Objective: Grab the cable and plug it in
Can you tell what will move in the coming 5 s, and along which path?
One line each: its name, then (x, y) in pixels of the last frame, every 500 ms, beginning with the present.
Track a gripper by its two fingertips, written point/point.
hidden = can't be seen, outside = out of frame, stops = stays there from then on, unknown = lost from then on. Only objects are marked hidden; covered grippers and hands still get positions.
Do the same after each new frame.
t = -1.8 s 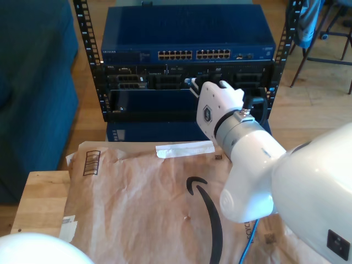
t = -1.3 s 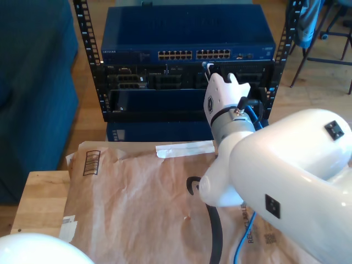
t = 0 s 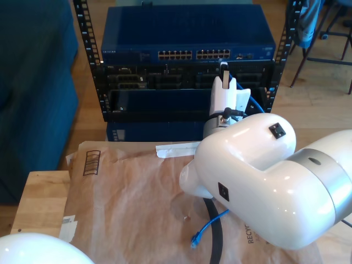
robot's right gripper: (223, 68)/(223, 71) (229, 66)/(228, 68) (229, 63)/(229, 65) (231, 60)/(230, 63) (231, 60)/(230, 63) (230, 61)/(229, 64) (227, 59)/(226, 62) stops

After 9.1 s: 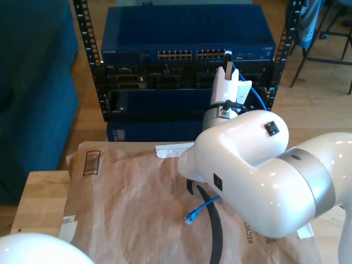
robot's right gripper: (227, 56)/(226, 59) (224, 53)/(223, 59) (227, 55)/(224, 67) (243, 62)/(239, 86) (298, 61)/(291, 96) outside outside outside outside outside outside

